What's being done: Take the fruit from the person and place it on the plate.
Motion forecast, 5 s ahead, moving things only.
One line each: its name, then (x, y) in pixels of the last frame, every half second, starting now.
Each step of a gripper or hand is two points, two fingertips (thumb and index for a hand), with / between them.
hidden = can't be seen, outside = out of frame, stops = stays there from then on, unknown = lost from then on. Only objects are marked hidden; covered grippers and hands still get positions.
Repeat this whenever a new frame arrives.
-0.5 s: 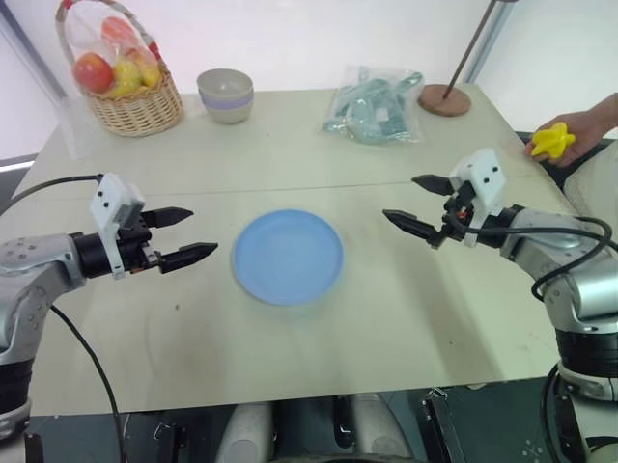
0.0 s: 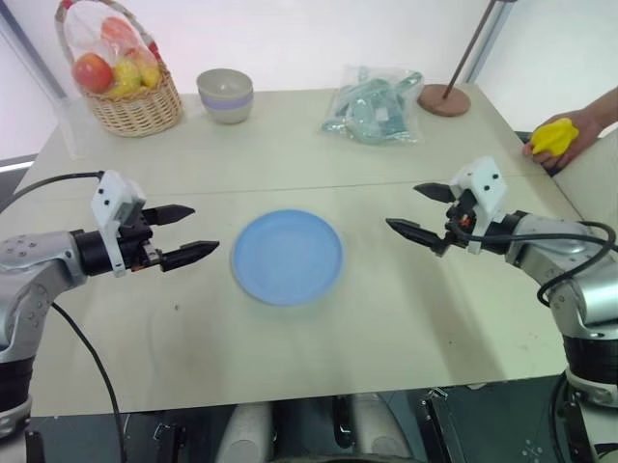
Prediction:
yellow star fruit: (554, 137) (435, 89) (316, 40) (218, 65) (191, 97) (189, 98) (186, 101) (186, 102) (198, 118) (241, 183) (261, 212)
left gripper: (220, 242)/(196, 210) (221, 242)/(197, 209) (222, 241)/(198, 209) (216, 207)/(182, 182) (203, 141)/(150, 129) (208, 117)/(156, 105) (214, 105)/(162, 94) (210, 101)/(166, 93) (221, 121)/(180, 108) (259, 196)/(231, 164) (274, 228)/(256, 191)
right gripper: (385, 219)/(413, 187) (385, 217)/(413, 186) (384, 215)/(412, 184) (381, 213)/(410, 181) (378, 211)/(407, 179) (378, 209)/(408, 177) (379, 206)/(409, 176) (379, 206)/(409, 175) (378, 210)/(407, 177) (370, 240)/(388, 197) (360, 266)/(368, 214)
human hand: (536, 132)/(525, 150) (425, 78)/(412, 93) (315, 24)/(298, 35) (214, 34)/(219, 47) (187, 66)/(197, 73) (185, 67)/(196, 74) (182, 70)/(195, 76) (218, 73)/(230, 80) (406, 95)/(412, 111) (540, 158)/(544, 166) (547, 141)/(557, 151)

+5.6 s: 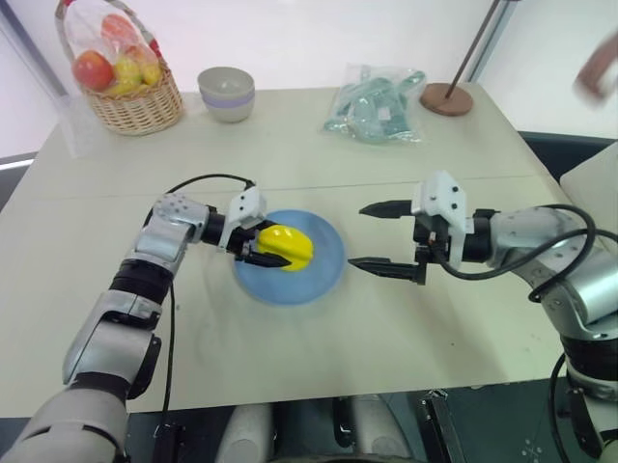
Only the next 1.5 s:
left gripper: (292, 262)/(282, 227) (270, 253)/(260, 214) (241, 242)/(232, 202) (206, 246)/(198, 205)
right gripper: (348, 260)/(358, 211) (352, 262)/(364, 213) (358, 264)/(369, 216) (364, 268)/(372, 219)
human hand: (578, 83)/(591, 96) outside outside (550, 165)/(557, 171)

